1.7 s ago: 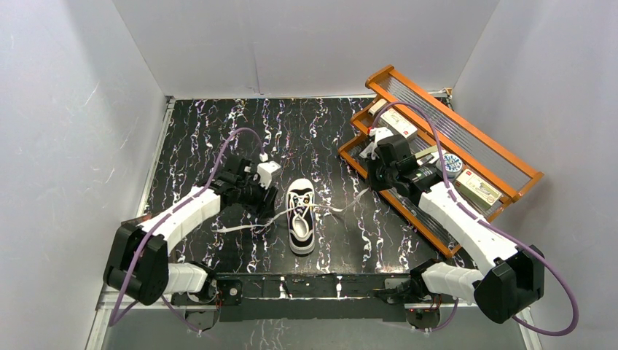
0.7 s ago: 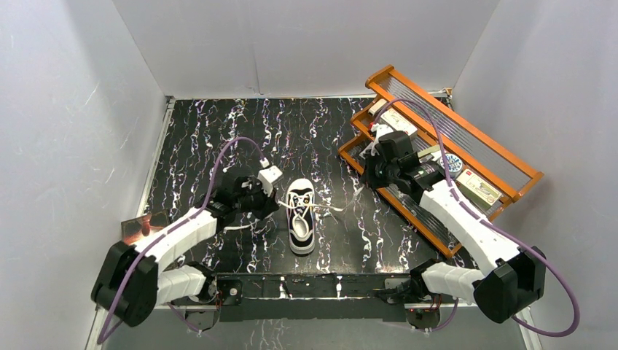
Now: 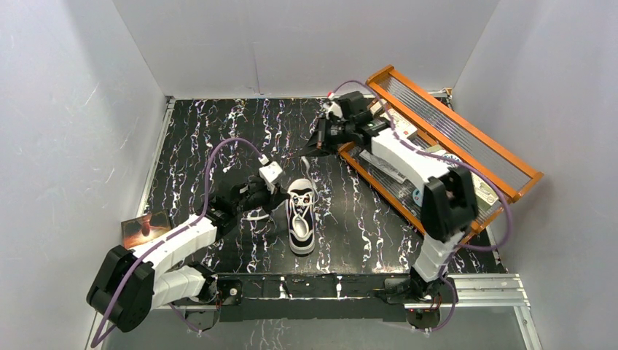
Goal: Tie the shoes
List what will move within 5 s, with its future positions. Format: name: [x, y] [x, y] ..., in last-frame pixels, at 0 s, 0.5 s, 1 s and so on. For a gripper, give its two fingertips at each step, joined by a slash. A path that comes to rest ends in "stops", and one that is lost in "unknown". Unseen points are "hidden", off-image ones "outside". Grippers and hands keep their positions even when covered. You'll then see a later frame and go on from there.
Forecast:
robot's right gripper: [300, 154]/[300, 154] [266, 197]/[266, 197] [268, 216]/[268, 216] [262, 220]/[271, 223] [270, 173]/[283, 180] [295, 215]/[301, 198] [275, 234]/[268, 216] [268, 228]/[262, 216] [269, 229]/[263, 216] [268, 223]/[264, 214] [272, 229]/[266, 216]

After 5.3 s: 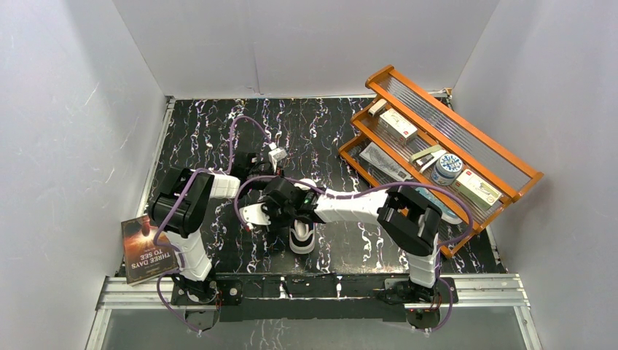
white shoelace: hidden hidden hidden [284, 213] [288, 210] [299, 208] [303, 212] stops
robot's right gripper: [272, 222]/[270, 212] [271, 227]/[269, 217] [268, 223]/[268, 223] [262, 219]/[262, 219] [286, 208]/[286, 208] [355, 216]/[355, 216] [348, 230]/[354, 228] [318, 210]/[320, 202] [315, 215]/[316, 209] [314, 214]/[314, 213] [313, 213]/[313, 213]

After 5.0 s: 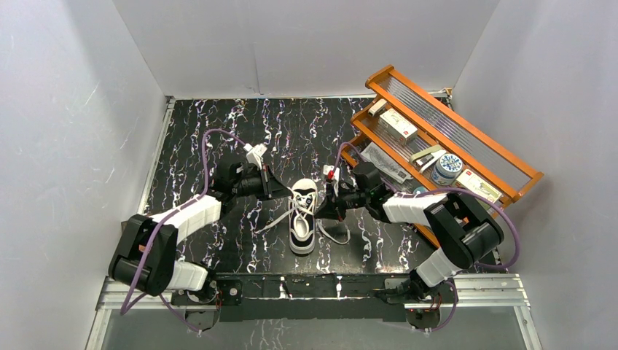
robot's left gripper: [291, 192]/[292, 192] [288, 204]/[289, 204] [287, 219]/[288, 219] [283, 230]/[286, 228] [278, 207]/[289, 204] [297, 200]/[302, 199] stops
robot's right gripper: [313, 215]/[313, 215] [308, 206]/[308, 206] [310, 209]/[310, 209] [308, 208]/[308, 208] [308, 209]/[308, 209] [307, 209]/[307, 209] [307, 208]/[307, 208] [307, 208]/[307, 208] [302, 200]/[302, 200] [300, 203]/[300, 203] [297, 202]/[297, 202]

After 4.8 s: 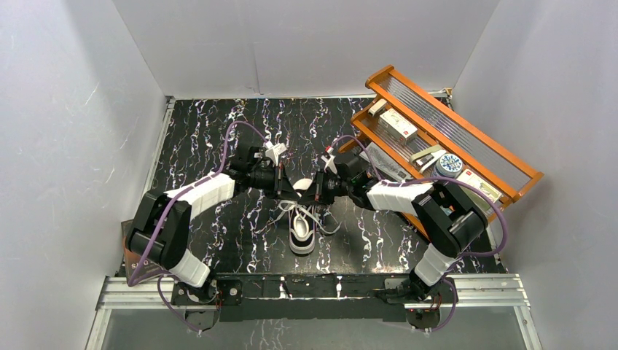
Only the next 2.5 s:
robot's left gripper: [300, 199]/[300, 198] [300, 203]/[301, 203] [288, 187]/[293, 186] [295, 201]/[297, 200] [298, 206]/[301, 204] [300, 205]/[301, 205]

